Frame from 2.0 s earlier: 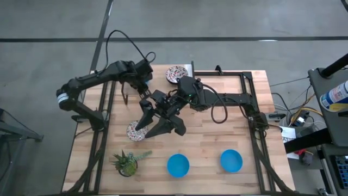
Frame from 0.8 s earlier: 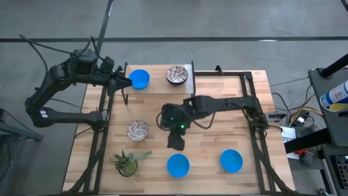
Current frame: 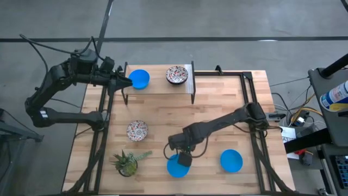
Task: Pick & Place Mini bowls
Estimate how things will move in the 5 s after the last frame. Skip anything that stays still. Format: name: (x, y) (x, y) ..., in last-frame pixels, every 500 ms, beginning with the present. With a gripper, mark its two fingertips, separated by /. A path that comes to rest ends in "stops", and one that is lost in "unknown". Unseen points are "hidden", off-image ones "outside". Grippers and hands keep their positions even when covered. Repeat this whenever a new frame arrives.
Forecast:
blue mini bowl: (178, 166) (177, 165) (175, 160) (170, 150) (167, 127) (167, 122) (166, 120) (162, 119) (158, 116) (149, 98) (140, 78)
robot's left gripper: (130, 79)/(130, 82) (131, 81)/(132, 83) (131, 81)/(132, 83) (133, 84)/(134, 85) (140, 96)/(141, 97) (152, 106)/(153, 107) (157, 113)/(159, 115) (155, 114)/(156, 114) (153, 111)/(153, 111) (141, 93)/(141, 93) (130, 74)/(130, 74)
robot's right gripper: (184, 157)/(186, 149) (185, 157)/(188, 151) (184, 154)/(184, 154) (176, 143)/(176, 143) (175, 117)/(175, 117) (176, 114)/(176, 114) (175, 113)/(175, 113) (172, 113)/(172, 113) (166, 111)/(171, 107) (174, 94)/(180, 89) (175, 95)/(180, 89)

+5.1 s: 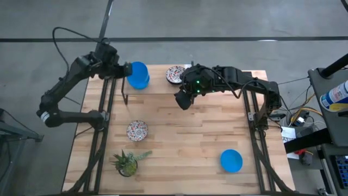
blue mini bowl: (231, 161) (231, 161) (231, 161) (231, 161) (231, 161) (231, 161) (231, 161) (231, 161) (231, 161) (225, 159) (208, 147)
robot's left gripper: (129, 73)/(129, 73) (131, 76)/(131, 76) (129, 76)/(131, 75) (128, 68)/(131, 68) (132, 66)/(134, 66) (136, 68)/(138, 69) (140, 68)/(141, 69) (141, 68)/(142, 68) (142, 68)/(143, 69) (143, 71)/(144, 72) (152, 83)/(153, 84)
robot's right gripper: (175, 95)/(180, 89) (175, 95)/(179, 89) (175, 94)/(180, 88) (186, 102)/(190, 95) (199, 124)/(203, 116) (216, 142)/(218, 134) (232, 151)/(236, 144) (235, 155)/(240, 149) (234, 155)/(239, 152) (233, 157)/(233, 157) (215, 144)/(215, 144)

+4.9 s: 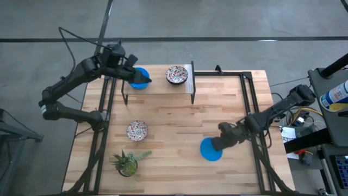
blue mini bowl: (211, 149) (197, 139) (182, 135) (174, 133) (171, 130) (166, 126) (153, 106) (139, 78) (139, 76) (139, 78) (138, 79)
robot's left gripper: (150, 79)/(151, 80) (161, 100)/(162, 101) (166, 115)/(168, 117) (167, 123)/(169, 125) (165, 123)/(166, 124) (163, 121)/(163, 121) (145, 101)/(145, 101) (131, 73)/(131, 73) (133, 74)/(133, 74) (132, 74)/(134, 74) (129, 69)/(133, 70)
robot's right gripper: (219, 148)/(219, 148) (206, 135)/(206, 135) (189, 132)/(189, 132) (182, 128)/(182, 128) (180, 125)/(180, 125) (174, 124)/(177, 121) (177, 109)/(182, 105) stops

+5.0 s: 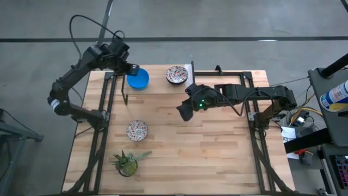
patterned mini bowl: (137, 131) (137, 131) (137, 131) (137, 131) (137, 131) (140, 128) (148, 121) (156, 114) (161, 111) (163, 112) (164, 112)
robot's left gripper: (129, 69)/(133, 70) (130, 79)/(133, 80) (126, 102)/(129, 104) (125, 116)/(129, 118) (127, 125)/(131, 127) (131, 128)/(134, 129) (142, 124)/(142, 124) (153, 110)/(153, 110) (156, 108)/(156, 108) stops
robot's right gripper: (177, 108)/(182, 103) (173, 108)/(178, 103) (173, 107)/(178, 102) (173, 107)/(178, 102) (173, 107)/(178, 102) (173, 107)/(178, 102) (173, 107)/(178, 102) (173, 107)/(179, 103) (175, 110)/(181, 108) (173, 112)/(179, 109) (174, 113)/(178, 112)

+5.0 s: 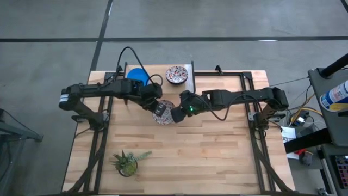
patterned mini bowl: (164, 112) (165, 112) (165, 111) (167, 105) (178, 77) (179, 72) (178, 72) stops
robot's left gripper: (158, 107)/(158, 107) (159, 106)/(160, 106) (159, 99)/(163, 102) (156, 85)/(159, 88) (151, 80)/(154, 83) (152, 81)/(155, 84) (152, 84)/(155, 87) (150, 89)/(153, 92) (150, 89)/(152, 93) (153, 96)/(153, 96) (149, 103)/(149, 103)
robot's right gripper: (174, 113)/(178, 112) (176, 112)/(176, 112) (175, 109)/(175, 109) (176, 103)/(176, 103) (188, 77)/(188, 77) (189, 69)/(189, 69) (187, 73)/(187, 73) (185, 73)/(186, 73) (183, 68)/(188, 68) (184, 81)/(184, 81) (168, 102)/(168, 102)

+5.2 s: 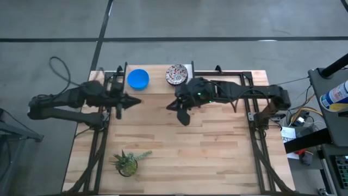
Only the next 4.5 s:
robot's left gripper: (139, 99)/(139, 99) (133, 105)/(133, 105) (133, 112)/(133, 112) (135, 116)/(135, 116) (133, 117)/(133, 117) (132, 117)/(132, 117) (133, 121)/(133, 121) stops
robot's right gripper: (166, 108)/(166, 108) (182, 113)/(182, 113) (197, 119)/(197, 119) (205, 118)/(205, 118) (210, 120)/(210, 120) (215, 119)/(215, 119) (219, 117)/(219, 117) stops

